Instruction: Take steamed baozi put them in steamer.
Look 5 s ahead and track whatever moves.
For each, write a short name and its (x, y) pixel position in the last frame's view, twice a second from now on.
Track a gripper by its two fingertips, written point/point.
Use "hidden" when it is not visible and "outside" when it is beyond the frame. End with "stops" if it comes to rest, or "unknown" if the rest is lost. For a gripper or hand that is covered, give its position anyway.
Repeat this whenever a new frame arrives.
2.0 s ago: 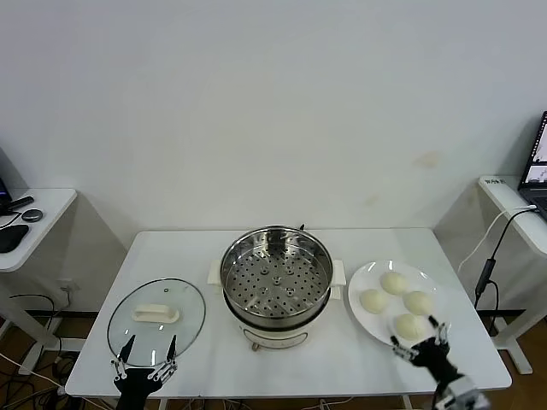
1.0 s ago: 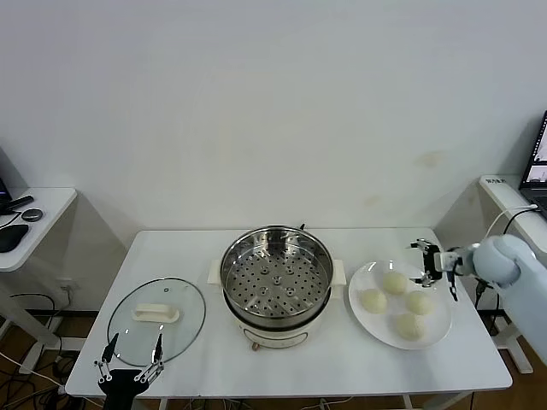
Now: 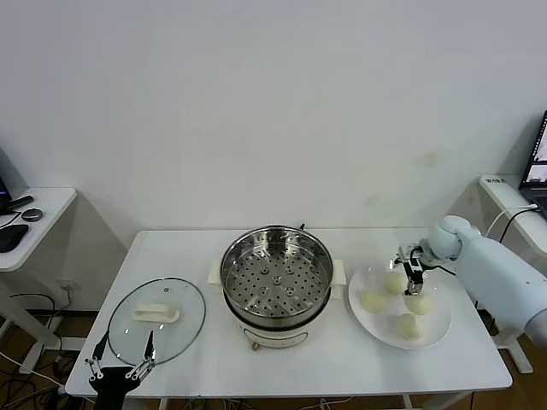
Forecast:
white steamed baozi: (394, 283) (394, 283) (393, 278) (349, 262) (305, 246) (284, 242) (280, 246) (275, 251) stops
robot's left gripper: (106, 332)/(149, 332) (103, 333)/(146, 333) (105, 331)/(148, 331) (102, 325)/(146, 326) (95, 322)/(139, 321) (89, 322)/(134, 321) (87, 323)/(133, 321) (87, 319)/(133, 318) (88, 314)/(133, 313) (88, 315)/(133, 314) (83, 318)/(129, 317)
robot's right gripper: (393, 268)/(401, 294) (393, 274)/(397, 291) (394, 271)/(397, 284) (372, 227)/(377, 242) (299, 224)/(314, 240) (261, 244)/(282, 252) (261, 250)/(288, 254) (264, 241)/(294, 249) (325, 232)/(348, 258) (385, 256)/(399, 286) (383, 274)/(395, 302)

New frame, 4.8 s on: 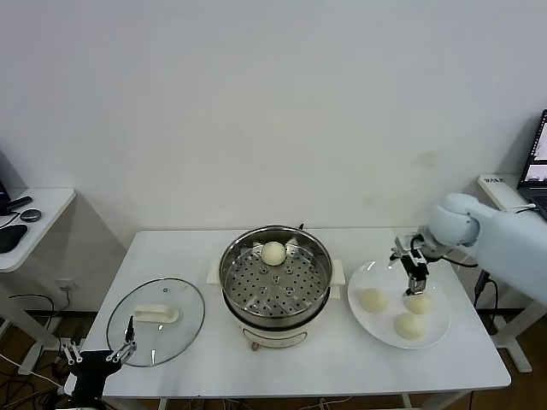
white steamed baozi: (373, 301) (373, 301) (372, 299) (374, 285) (354, 252) (296, 241) (253, 263) (242, 274) stops
robot's left gripper: (84, 318)/(130, 316) (80, 319)/(125, 318) (78, 320)/(124, 318) (79, 317)/(125, 316) (87, 310)/(132, 309) (82, 305)/(128, 304) (79, 305)/(125, 303) (76, 305)/(122, 303) (78, 304)/(124, 302) (85, 304)/(130, 303) (88, 308)/(132, 307)
robot's right gripper: (389, 267)/(401, 296) (373, 282)/(384, 309) (368, 288)/(376, 311) (371, 285)/(377, 301) (355, 231)/(360, 251) (286, 233)/(290, 254) (246, 258)/(248, 278) (242, 266)/(243, 287) (251, 251)/(254, 282) (327, 252)/(339, 284) (401, 282)/(417, 315)

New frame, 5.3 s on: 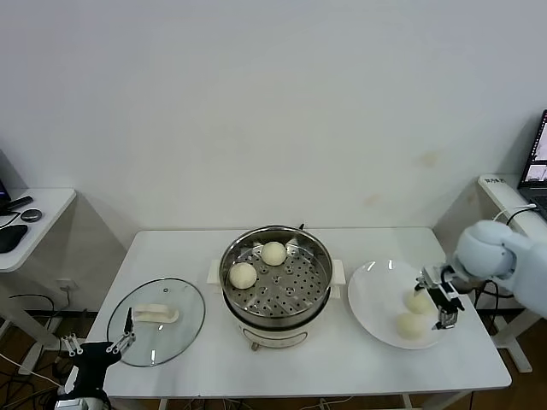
white steamed baozi: (409, 325) (409, 325) (409, 325) (386, 289) (364, 252) (305, 246) (273, 278) (273, 297) stops
robot's left gripper: (84, 310)/(128, 309) (75, 316)/(120, 313) (73, 315)/(119, 313) (73, 312)/(119, 310) (78, 306)/(123, 304) (70, 307)/(116, 304) (66, 309)/(112, 305) (65, 310)/(111, 306) (65, 309)/(112, 305) (72, 304)/(118, 301) (85, 302)/(128, 301)
robot's right gripper: (414, 296)/(431, 329) (410, 305)/(424, 336) (404, 314)/(413, 336) (405, 310)/(411, 325) (371, 246)/(378, 263) (291, 238)/(303, 255) (255, 275)/(277, 285) (263, 299)/(288, 301) (260, 290)/(295, 294) (293, 256)/(323, 278) (382, 250)/(399, 280)

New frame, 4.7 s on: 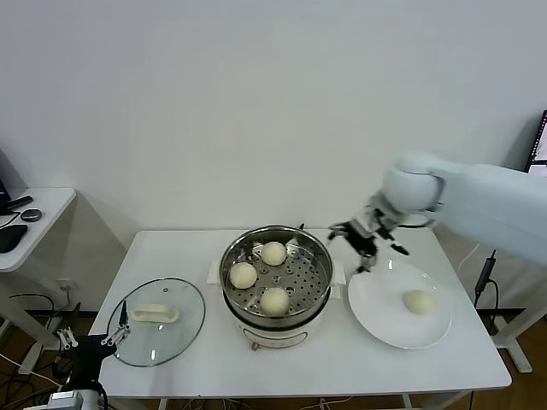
white steamed baozi: (418, 302) (418, 302) (417, 300) (416, 296) (414, 291) (386, 284) (341, 274) (295, 265) (295, 269) (295, 273) (295, 273)
robot's right gripper: (328, 247)/(352, 275) (404, 256)/(420, 287) (423, 276)/(436, 305) (412, 287)/(422, 311) (412, 293)/(415, 305) (389, 252)/(392, 265) (313, 236)/(317, 251) (293, 259)/(297, 273) (292, 262)/(296, 286) (299, 241)/(303, 273) (306, 213)/(296, 246)

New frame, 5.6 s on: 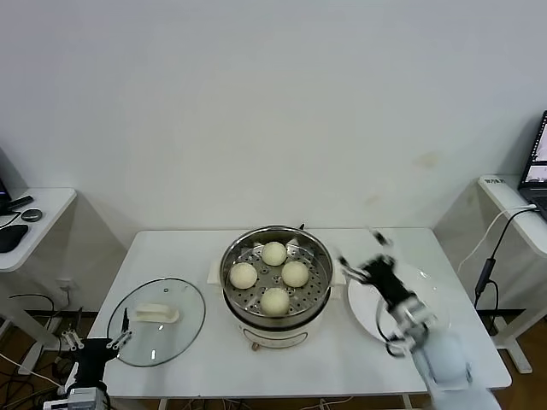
glass lid with cream handle: (156, 322) (156, 322) (156, 322) (156, 322) (156, 322) (153, 321) (144, 313) (135, 280) (189, 272) (249, 272) (268, 271)
robot's left gripper: (82, 308)/(125, 309) (99, 306)/(122, 324) (137, 302)/(144, 322) (148, 290)/(152, 309) (154, 284)/(157, 302) (155, 291)/(157, 297) (144, 286)/(145, 288) (112, 245)/(114, 247) (187, 232)/(188, 235) (251, 237)/(252, 240) (272, 233)/(272, 236)
robot's right gripper: (367, 221)/(335, 240) (463, 296)/(422, 301) (484, 318)/(440, 318) (485, 326)/(441, 326) (481, 330)/(437, 330) (473, 327)/(430, 329) (465, 322)/(423, 325) (449, 319)/(409, 324) (430, 319)/(392, 325) (416, 321)/(380, 328) (415, 322)/(380, 331)

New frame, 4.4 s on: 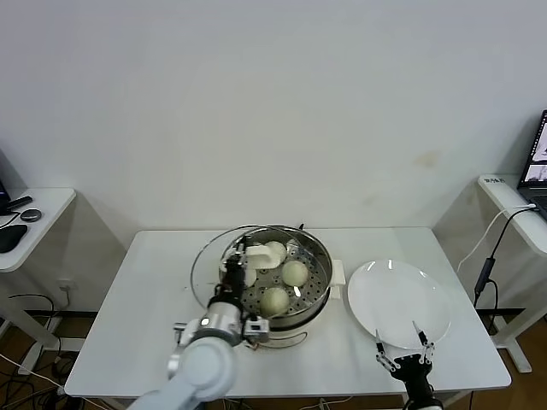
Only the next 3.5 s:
glass lid with cream handle: (245, 272) (264, 271) (275, 270) stops
robot's left gripper: (243, 238)/(243, 241) (270, 234)/(270, 237) (272, 236)/(272, 239) (274, 238)/(274, 241) (270, 237)/(271, 246) (245, 252)/(268, 276) (172, 305)/(213, 312) (133, 348)/(174, 345)
robot's right gripper: (418, 321)/(381, 328) (416, 322)/(380, 330) (415, 324)/(379, 332) (415, 324)/(379, 333) (415, 325)/(379, 333) (414, 326)/(379, 335) (406, 331)/(371, 339) (400, 342)/(365, 350)

